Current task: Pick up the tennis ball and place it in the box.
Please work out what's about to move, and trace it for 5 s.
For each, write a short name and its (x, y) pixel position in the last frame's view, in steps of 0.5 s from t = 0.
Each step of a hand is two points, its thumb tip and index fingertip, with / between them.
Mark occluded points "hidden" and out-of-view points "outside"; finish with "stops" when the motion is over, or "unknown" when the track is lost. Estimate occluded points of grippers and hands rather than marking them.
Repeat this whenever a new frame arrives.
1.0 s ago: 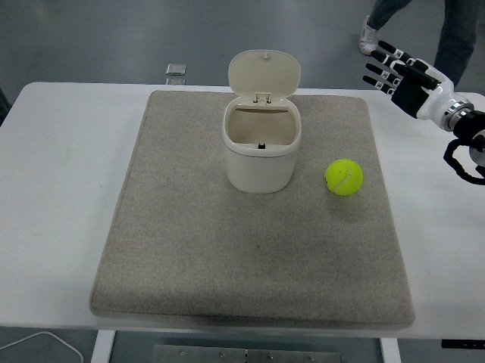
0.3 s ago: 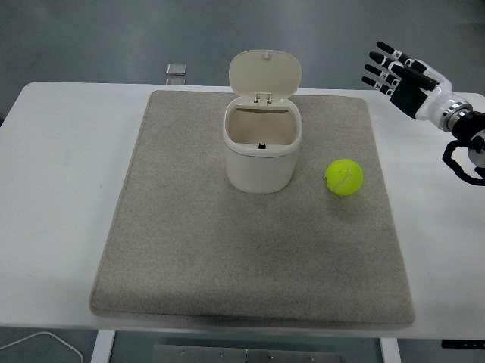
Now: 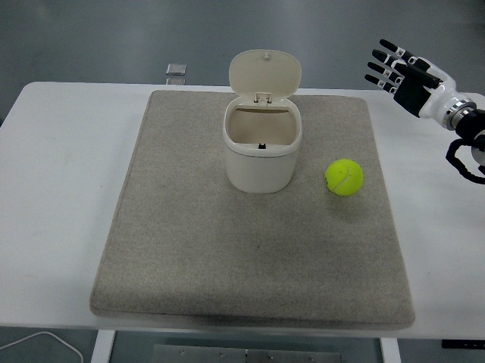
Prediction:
black and white robot hand: (396, 66)/(380, 41) (393, 67)/(377, 41) (390, 65)/(375, 35) (362, 83)/(363, 48) (354, 141)/(342, 95) (356, 180)/(332, 133) (356, 194)/(328, 149) (352, 195)/(324, 150) (344, 197)/(319, 155) (343, 199)/(321, 169) (345, 191)/(324, 162)

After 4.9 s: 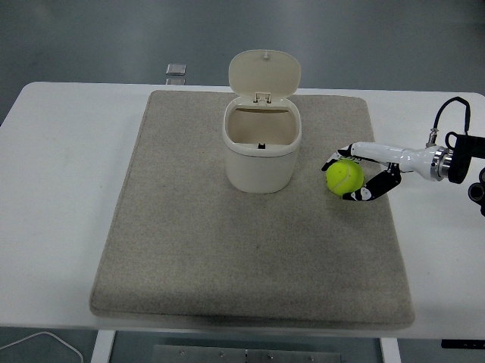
yellow tennis ball: (345, 178) (355, 145) (340, 114) (295, 110) (283, 108) (283, 113) (281, 122) (270, 141) (269, 145) (275, 142) (275, 142)
black and white robot hand: (343, 197)/(322, 169) (351, 166)/(331, 136) (336, 137)/(312, 104) (292, 134)/(267, 100) (279, 132)/(257, 97) (278, 135)/(256, 101) (281, 136)/(257, 99) (291, 142)/(262, 98) (325, 131)/(298, 85) (341, 101)/(336, 66) (377, 83)/(355, 52)

